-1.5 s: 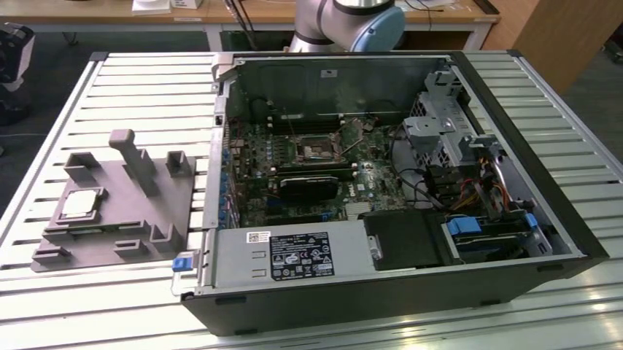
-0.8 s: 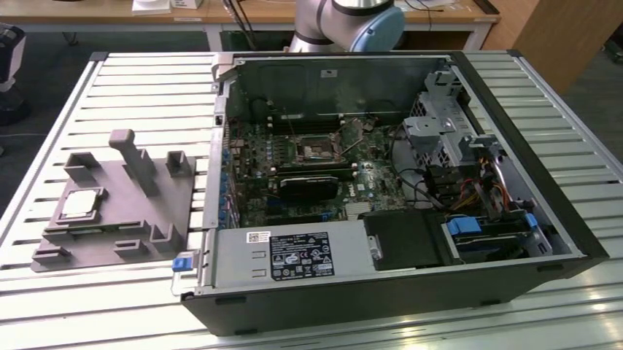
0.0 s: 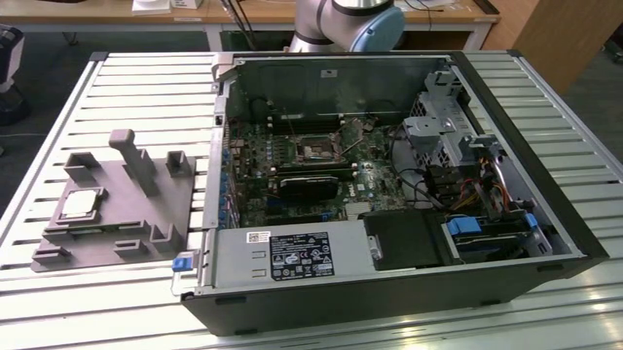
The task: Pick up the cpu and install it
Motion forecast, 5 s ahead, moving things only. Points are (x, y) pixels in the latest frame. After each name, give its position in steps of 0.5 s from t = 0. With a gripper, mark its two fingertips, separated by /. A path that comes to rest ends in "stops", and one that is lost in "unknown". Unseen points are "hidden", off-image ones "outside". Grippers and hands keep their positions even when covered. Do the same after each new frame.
gripper: (18, 116)/(17, 116) (18, 118)/(18, 118) (20, 120)/(19, 120) (22, 122)/(21, 122) (28, 126)/(16, 126) (40, 131)/(8, 131) (50, 134)/(5, 135) (58, 138)/(0, 139) (63, 141)/outside (60, 147)/outside (61, 151)/outside

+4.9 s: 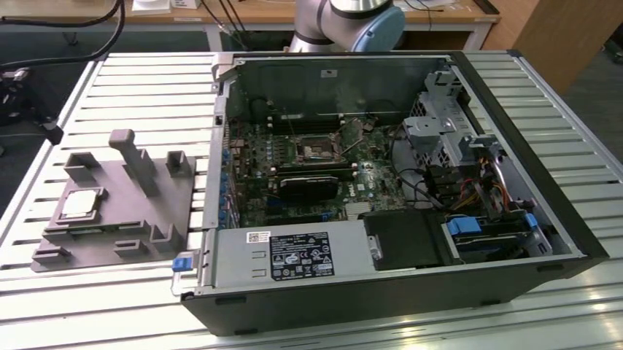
gripper: (60, 150)/outside (64, 155)/(3, 159) (67, 159)/(7, 163) (70, 164)/(11, 168) (72, 168)/(14, 173) (74, 173)/(16, 177) (76, 177)/(18, 181) (78, 181)/(20, 185) (80, 184)/(23, 188) (82, 187)/(26, 191) (85, 188)/(30, 192)

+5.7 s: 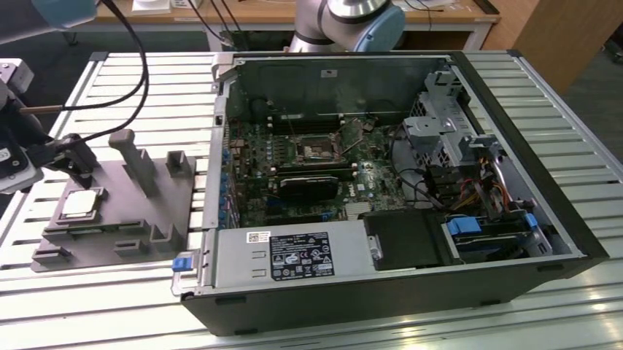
gripper: (89, 191)/(36, 195) (92, 194)/(39, 198) (95, 197)/(43, 201) (97, 200)/(46, 204) (99, 202)/(48, 207) (100, 206)/(55, 210) (100, 206)/(56, 211) (99, 207)/(60, 211) (98, 208)/(63, 212) stops

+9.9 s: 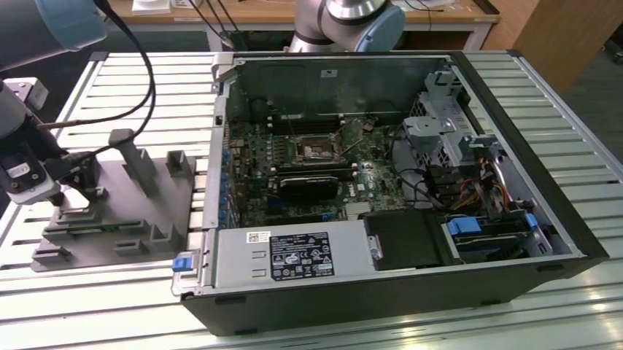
silver square CPU: (76, 198) (73, 196) (69, 193) (66, 190) (63, 187) (60, 183) (57, 181) (56, 179) (54, 177) (52, 175) (50, 173)
gripper: (94, 204)/(65, 207) (91, 201)/(62, 204) (89, 198)/(59, 202) (87, 196)/(56, 199) (83, 192)/(53, 195) (80, 189)/(49, 192) (78, 187)/(47, 190) (77, 185)/(45, 188) (75, 183)/(43, 186) stops

